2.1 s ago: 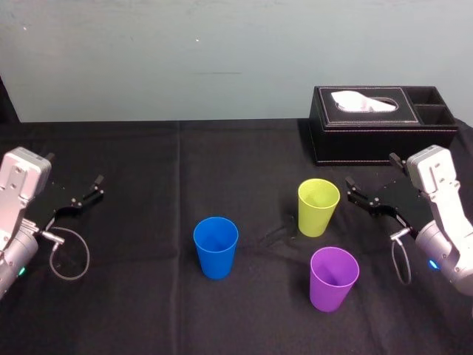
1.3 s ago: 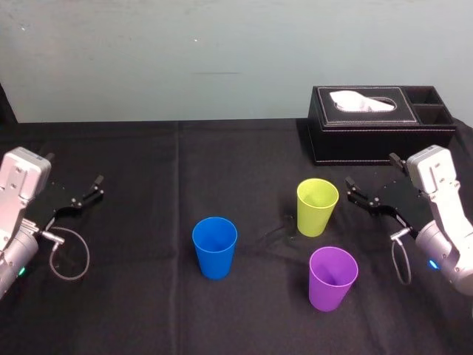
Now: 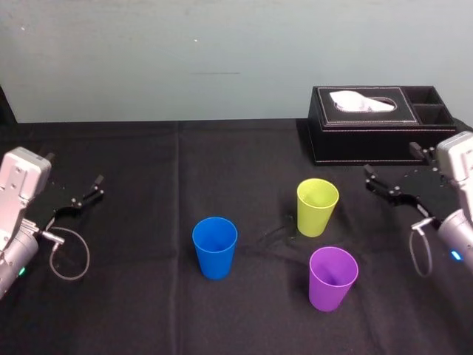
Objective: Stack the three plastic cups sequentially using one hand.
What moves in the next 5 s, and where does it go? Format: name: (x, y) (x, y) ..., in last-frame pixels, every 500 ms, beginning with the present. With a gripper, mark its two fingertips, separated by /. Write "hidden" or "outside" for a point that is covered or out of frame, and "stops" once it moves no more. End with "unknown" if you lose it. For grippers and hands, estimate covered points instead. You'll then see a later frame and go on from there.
robot's right gripper: (366, 163)/(408, 143) (385, 171)/(425, 146) (381, 203)/(414, 167) (380, 242)/(405, 201) (370, 286)/(389, 242) (354, 307)/(373, 263) (345, 313)/(363, 271) (341, 312)/(359, 271) (333, 308)/(352, 268) (326, 304)/(345, 264) (319, 295)/(339, 256)

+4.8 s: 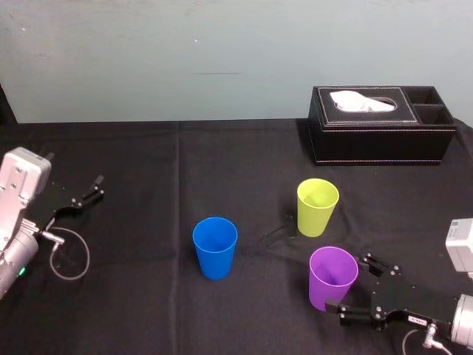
purple plastic cup: (333, 279) (333, 279) (332, 279) (331, 280) (331, 280) (331, 280) (331, 280) (333, 274) (328, 253) (297, 228) (258, 213)
robot's right gripper: (322, 299)/(342, 260) (313, 293)/(333, 255) (315, 289)/(332, 258) (316, 287)/(331, 259) (316, 287)/(331, 260) (316, 287)/(331, 260) (316, 287)/(331, 260) (317, 283)/(332, 255) (316, 263)/(331, 234) (280, 235)/(296, 206) (242, 215)/(258, 188)

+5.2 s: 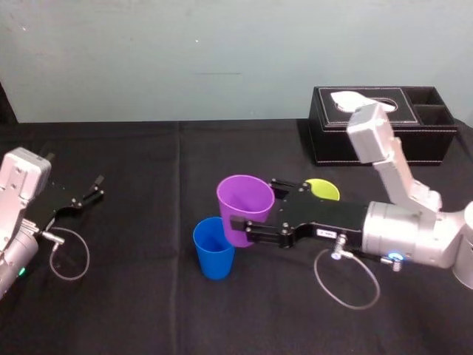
purple plastic cup: (244, 209) (225, 210) (218, 213) (217, 212) (215, 212) (214, 212) (213, 216) (212, 219) (215, 236) (215, 242) (215, 242)
robot's right gripper: (228, 216)/(244, 188) (209, 219)/(226, 189) (203, 221)/(219, 192) (200, 219)/(216, 191) (200, 218)/(217, 190) (199, 220)/(215, 193) (197, 225)/(214, 198) (197, 228)/(213, 201) (195, 231)/(215, 198) (194, 233)/(217, 196) (216, 218)/(240, 182)

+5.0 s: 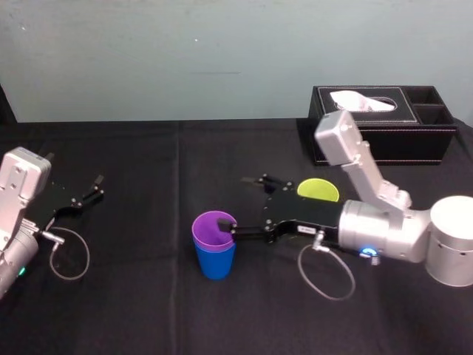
robot's right gripper: (216, 218)/(240, 182) (270, 205)/(296, 171) (319, 207)/(347, 177) (333, 223)/(361, 196) (327, 229)/(355, 203) (318, 227)/(344, 202) (307, 221)/(333, 196) (299, 216)/(325, 192) (293, 215)/(320, 190) (290, 213)/(317, 188) (293, 209)/(314, 190)

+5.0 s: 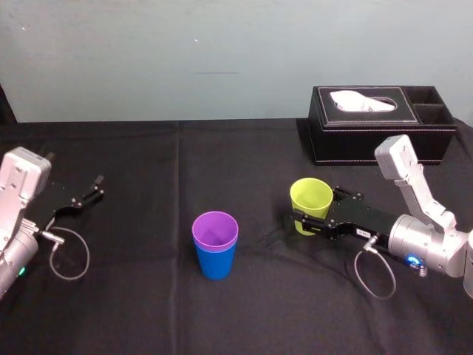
lime green plastic cup: (310, 206) (310, 206) (315, 200) (310, 185) (294, 176) (263, 183) (241, 194) (229, 202) (222, 207) (219, 209) (218, 215)
robot's right gripper: (293, 209)/(314, 190) (293, 209)/(313, 190) (298, 203)/(318, 184) (295, 187)/(316, 166) (274, 181)/(294, 157) (243, 191)/(262, 164) (221, 202)/(239, 175) (210, 212)/(227, 184) (203, 216)/(221, 187) (200, 217)/(218, 189) (200, 223)/(217, 195)

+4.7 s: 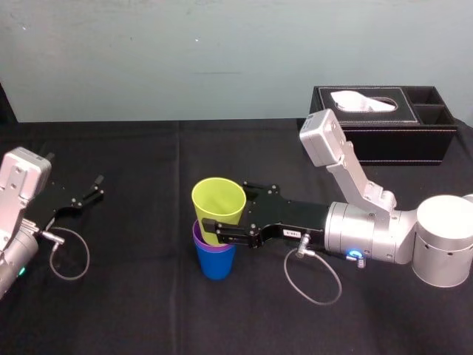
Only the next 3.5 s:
lime green plastic cup: (218, 210) (217, 218) (217, 227) (216, 235) stops
robot's right gripper: (200, 219)/(218, 191) (200, 225)/(218, 197) (200, 226)/(218, 199) (199, 230)/(221, 195) (198, 231)/(221, 194) (225, 209)/(252, 174) (276, 201)/(306, 171) (305, 206)/(335, 180)

